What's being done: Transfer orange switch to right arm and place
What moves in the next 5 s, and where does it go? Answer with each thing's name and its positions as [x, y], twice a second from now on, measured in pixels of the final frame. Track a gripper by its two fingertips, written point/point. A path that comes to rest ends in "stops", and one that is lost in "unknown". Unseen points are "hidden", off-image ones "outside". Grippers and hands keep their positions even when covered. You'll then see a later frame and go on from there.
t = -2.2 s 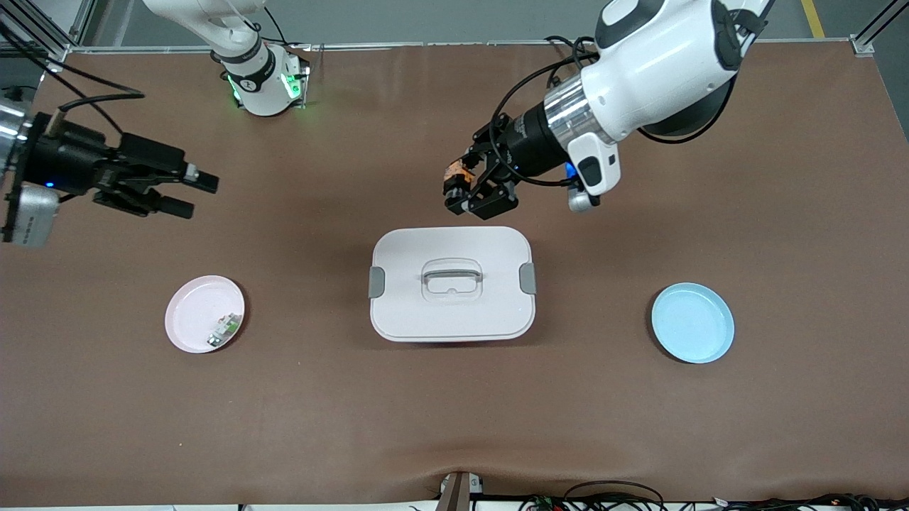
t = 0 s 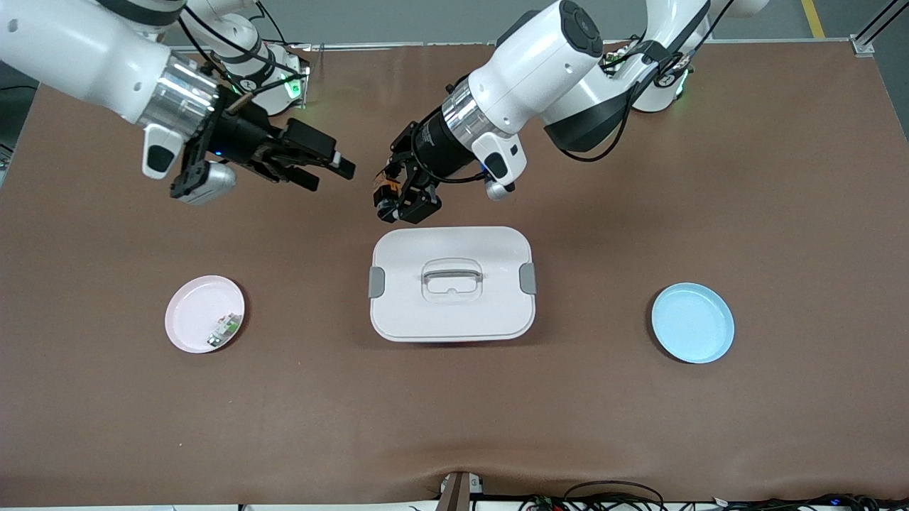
orange and black switch: [385, 190] [385, 190] [385, 190] [385, 189] [385, 189] [385, 189] [357, 202] [297, 231] [237, 261] [191, 290] [167, 305]
robot's left gripper: [385, 219]/[380, 183] [386, 222]/[381, 186] [383, 218]/[378, 182] [382, 217]/[378, 181] [382, 216]/[378, 181] [383, 216]/[379, 180] [384, 218]/[380, 177] [387, 220]/[382, 173] [407, 215]/[408, 168] [448, 219]/[464, 178] [541, 225]/[577, 199]
robot's right gripper: [320, 185]/[354, 173] [326, 193]/[362, 183] [359, 196]/[398, 184] [359, 201]/[400, 190] [373, 200]/[400, 193] [380, 199]/[400, 193] [377, 201]/[397, 195] [323, 223]/[344, 212] [222, 267]/[240, 251] [174, 301]/[188, 282] [154, 318]/[165, 300]

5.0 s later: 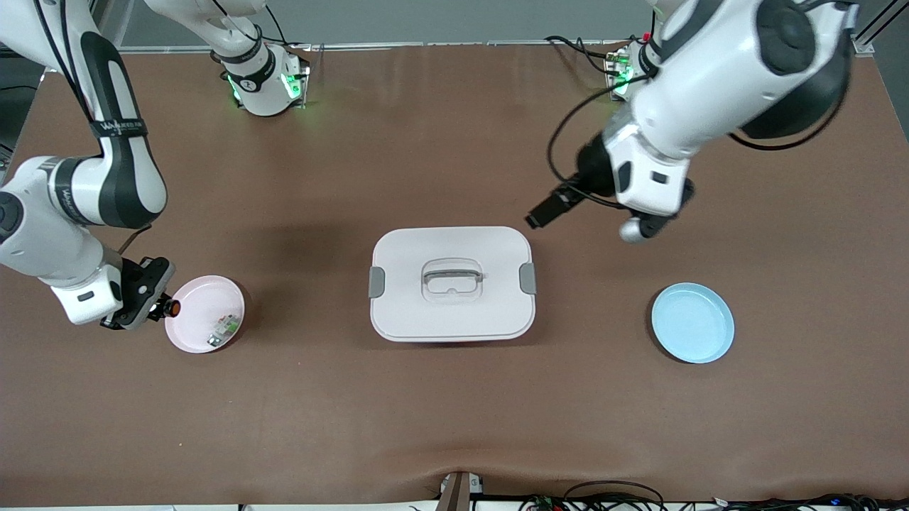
orange and black switch: [166, 305] [178, 304] [190, 305] [201, 307] stops
robot's left gripper: [532, 223]/[567, 196] [652, 248]/[696, 231] [695, 255]/[745, 246] [711, 256]/[762, 249] [714, 256]/[766, 250] [730, 257]/[781, 253] [755, 255]/[807, 252] [779, 225]/[833, 221] [769, 223]/[824, 220] [766, 220]/[820, 217] [783, 181]/[840, 179]
robot's right gripper: [153, 318]/[164, 300] [164, 315]/[176, 298] [185, 314]/[196, 299] [193, 318]/[204, 303] [196, 318]/[207, 304] [189, 323]/[210, 296] [174, 314]/[201, 281] [101, 289]/[140, 261] [54, 269]/[104, 264] [11, 247]/[64, 250] [18, 235]/[71, 238]

